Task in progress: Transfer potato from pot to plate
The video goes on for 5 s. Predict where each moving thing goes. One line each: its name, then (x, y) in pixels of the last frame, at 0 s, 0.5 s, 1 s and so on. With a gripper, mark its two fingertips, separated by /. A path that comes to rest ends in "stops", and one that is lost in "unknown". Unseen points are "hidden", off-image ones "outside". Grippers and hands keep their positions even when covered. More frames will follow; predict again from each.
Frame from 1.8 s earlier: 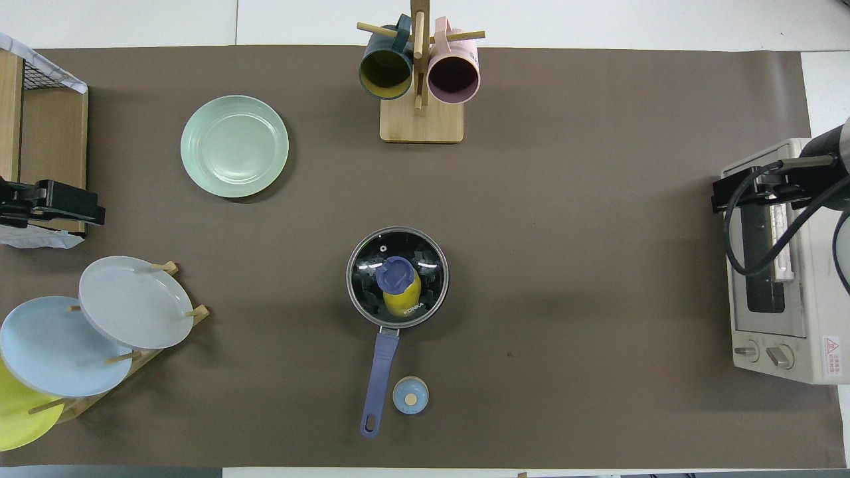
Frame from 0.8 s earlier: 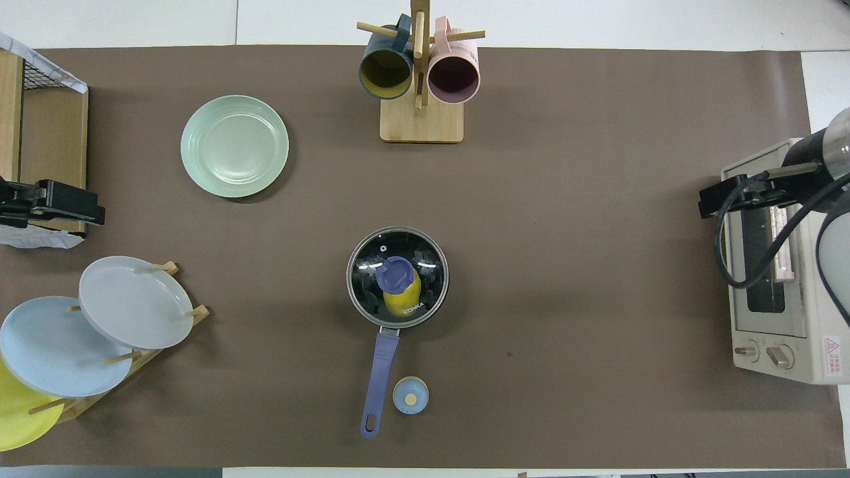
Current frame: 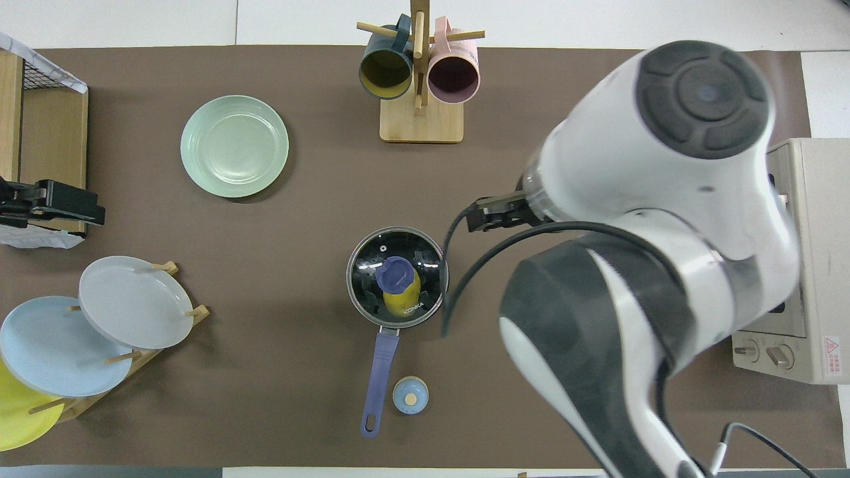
glass lid with blue knob: (397, 278) (397, 278) (397, 278) (397, 278) (397, 278) (397, 278) (397, 278) (397, 278) (397, 278) (408, 264) (474, 223)
robot's left gripper: (95, 215)/(22, 218) (95, 215)/(22, 218) (95, 215)/(22, 218) (96, 215)/(22, 218) (97, 215)/(23, 218) (117, 224)/(45, 225) (162, 235)/(90, 231) (174, 237)/(103, 233) (175, 239)/(104, 235) (172, 241)/(101, 237) (180, 233)/(109, 232)
robot's right gripper: (548, 212)/(482, 224) (442, 234)/(381, 246) (404, 260)/(349, 273) (412, 260)/(360, 273) (418, 262)/(367, 273) (416, 263)/(373, 272) (420, 259)/(377, 267) (417, 264)/(374, 271) (414, 268)/(378, 274) (416, 266)/(379, 271) (495, 204)/(456, 211)

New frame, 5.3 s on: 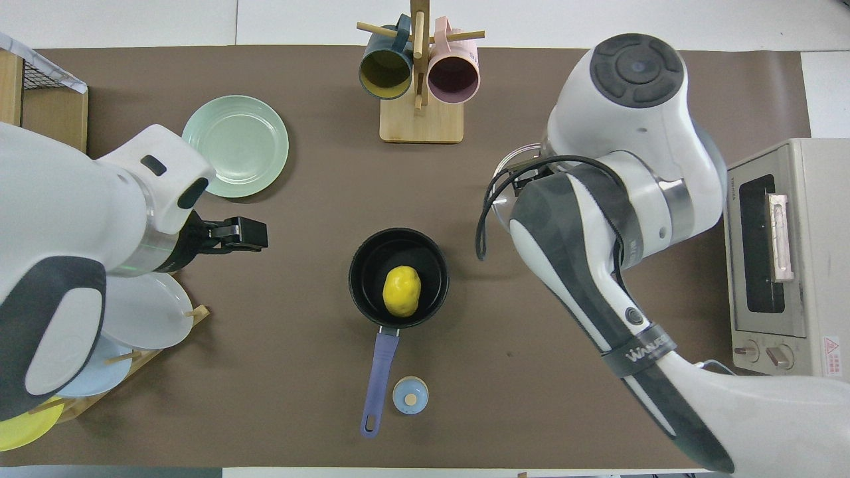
glass lid with blue knob: (542, 195) (622, 195) (628, 233) stops
yellow potato: (401, 291) (401, 291) (401, 291) (401, 291) hidden hidden hidden hidden (381, 279) (367, 268) (271, 208)
robot's left gripper: (251, 240)/(182, 248) (375, 266)/(316, 283) (411, 269)/(362, 284) (429, 280)/(382, 294) (430, 291)/(383, 301) (431, 295)/(384, 304) (432, 291)/(388, 299) (426, 290)/(395, 295) (406, 281)/(375, 286) (390, 271)/(355, 279) (280, 196)/(243, 205)
robot's right gripper: (566, 180)/(528, 189) (648, 180)/(614, 189) (656, 220)/(623, 228) (655, 229)/(624, 237) (655, 226)/(623, 235) (693, 208)/(641, 221) (751, 201)/(686, 210) (759, 211)/(691, 217) (770, 228)/(700, 233) (771, 220)/(701, 225) (775, 224)/(705, 228)

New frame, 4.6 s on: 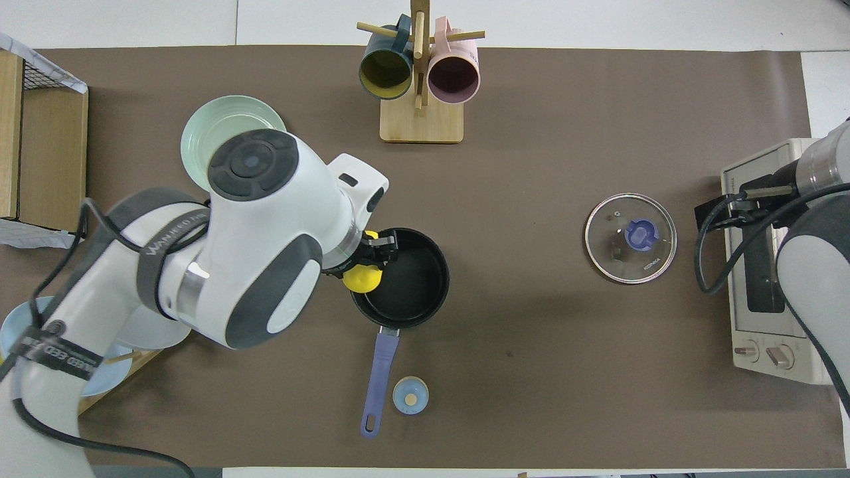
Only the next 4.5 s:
yellow potato: (361, 263) (238, 188) (223, 157) (226, 155) stops
robot's left gripper: (377, 260)/(341, 268) (246, 182)/(210, 190) (230, 155)/(199, 160) (239, 158)/(210, 162) (238, 147)/(192, 152) (127, 133)/(67, 144) (54, 224)/outside (77, 238)/(3, 246) (70, 221)/outside (84, 220)/(9, 226)

